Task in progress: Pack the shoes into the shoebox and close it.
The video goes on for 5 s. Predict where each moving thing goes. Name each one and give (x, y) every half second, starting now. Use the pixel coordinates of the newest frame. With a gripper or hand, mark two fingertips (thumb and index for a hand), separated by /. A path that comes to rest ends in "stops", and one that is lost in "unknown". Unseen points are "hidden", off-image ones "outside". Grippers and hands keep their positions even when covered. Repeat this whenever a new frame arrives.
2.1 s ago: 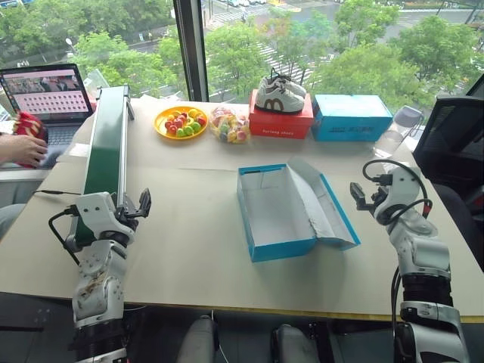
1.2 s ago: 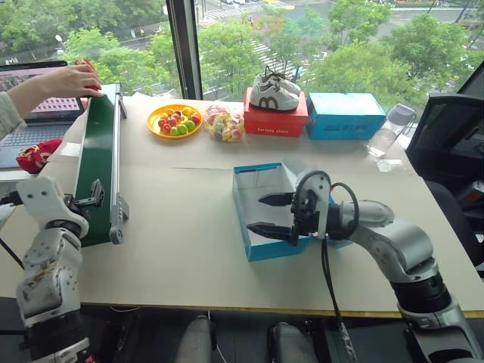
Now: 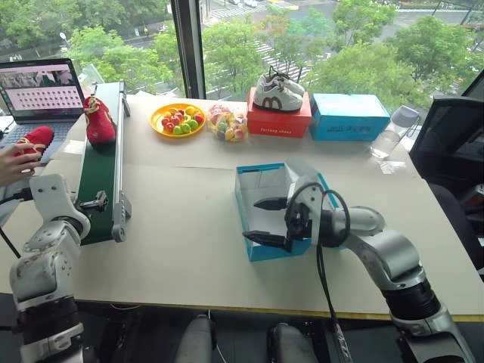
red shoe: (99, 121) (96, 144) (93, 168) (94, 191) (96, 189) (120, 132) (216, 143) (239, 146) (244, 146) (253, 143) (271, 145)
left gripper: (60, 193)/(103, 192) (59, 188)/(102, 187) (66, 190)/(103, 188) (80, 198)/(104, 195) (85, 197)/(101, 194) (116, 141)/(126, 137) (215, 150)/(219, 155) (238, 153)/(241, 159) (242, 155)/(245, 160) (242, 163)/(248, 168) (241, 180)/(252, 185)
right gripper: (242, 234)/(253, 204) (240, 235)/(252, 206) (239, 236)/(250, 207) (239, 237)/(250, 208) (240, 236)/(252, 207) (247, 169)/(267, 150) (236, 138)/(247, 136) (236, 138)/(247, 138) (248, 143)/(253, 141) (260, 144)/(264, 141) (279, 146)/(283, 143)

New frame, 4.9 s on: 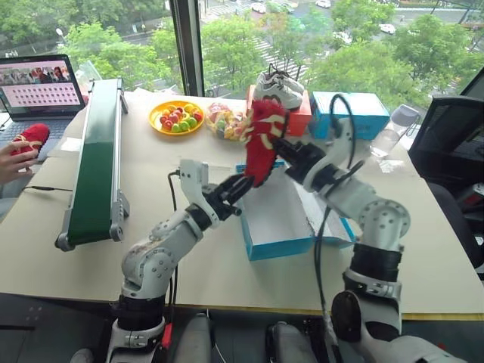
red shoe: (265, 141) (295, 163) (285, 160) (266, 169) (265, 190) (259, 198) stops
red shoe: (29, 141) (19, 144) (26, 154) (26, 150) (17, 145) (11, 140) (27, 124) (85, 79) (98, 100) (96, 120) (94, 141)
blue shoebox with hinged lid: (284, 209) (282, 209) (276, 206) stops
left gripper: (244, 174)/(254, 178) (231, 205)/(241, 213) (230, 210)/(240, 219) (233, 210)/(244, 217) (233, 209)/(244, 216) (224, 203)/(235, 210) (165, 187)/(182, 190) (77, 196)/(113, 193) (73, 201)/(113, 199) stops
right gripper: (273, 143)/(278, 140) (302, 160)/(305, 156) (293, 154)/(295, 150) (272, 162)/(275, 157) (270, 185)/(272, 179) (261, 179)/(264, 172) (243, 146)/(249, 133) (226, 231)/(238, 203) (222, 229)/(235, 201) (222, 230)/(237, 204) (221, 231)/(237, 206)
human hand: (26, 142)/(40, 144) (18, 146)/(30, 146) (23, 152)/(33, 160) (12, 154)/(32, 160) (9, 155)/(25, 157) (6, 152)/(21, 152) (20, 130)/(35, 129) (68, 79)/(78, 74) (30, 99)/(36, 88) outside outside

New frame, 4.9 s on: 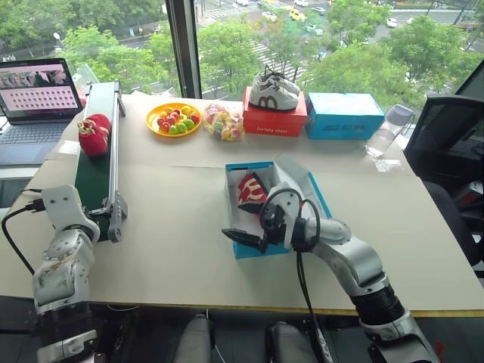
red shoe: (257, 200) (257, 200) (257, 200) (258, 200) (257, 200) (257, 200) (257, 200) (256, 199) (256, 199) (250, 201) (244, 199)
red shoe: (95, 135) (92, 161) (93, 177) (124, 156) (205, 157) (238, 163) (250, 145) (268, 177) (258, 205) (247, 216) (234, 213)
blue shoebox with hinged lid: (273, 209) (273, 209) (273, 209) (274, 208) (273, 209) (271, 208) (271, 208) (271, 208) (271, 208) (265, 211) (258, 207)
left gripper: (73, 202)/(112, 200) (73, 200)/(112, 199) (79, 193)/(113, 192) (115, 171)/(140, 170) (203, 167)/(219, 173) (237, 175)/(250, 181) (233, 185)/(259, 200) (220, 206)/(244, 222) (191, 228)/(209, 256) (196, 225)/(215, 253) (197, 224)/(216, 253)
right gripper: (222, 231)/(237, 206) (220, 230)/(236, 206) (219, 223)/(235, 201) (220, 189)/(238, 180) (223, 146)/(235, 164) (230, 151)/(240, 161) (246, 141)/(252, 149) (262, 173)/(266, 169) (249, 203)/(253, 196) (239, 218)/(249, 206) (217, 207)/(237, 193)

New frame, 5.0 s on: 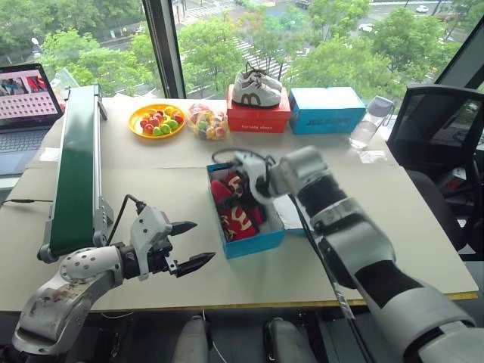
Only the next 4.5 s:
blue shoebox with hinged lid: (258, 207) (260, 207) (262, 207) (264, 207) (265, 200) (258, 201) (250, 204) (249, 206) (256, 206) (260, 206)
left gripper: (197, 224)/(216, 253) (202, 222)/(219, 253) (206, 220)/(222, 252) (203, 219)/(219, 250) (202, 218)/(218, 249) (201, 217)/(217, 247) (199, 215)/(216, 245) (190, 203)/(213, 227) (155, 192)/(184, 200) (126, 191)/(159, 189)
right gripper: (217, 207)/(237, 193) (258, 234)/(272, 224) (299, 262)/(306, 255) (299, 241)/(308, 232) (330, 206)/(346, 202) (298, 182)/(312, 180) (248, 161)/(257, 159) (226, 176)/(233, 171) (271, 155)/(283, 154) (328, 170)/(343, 159)

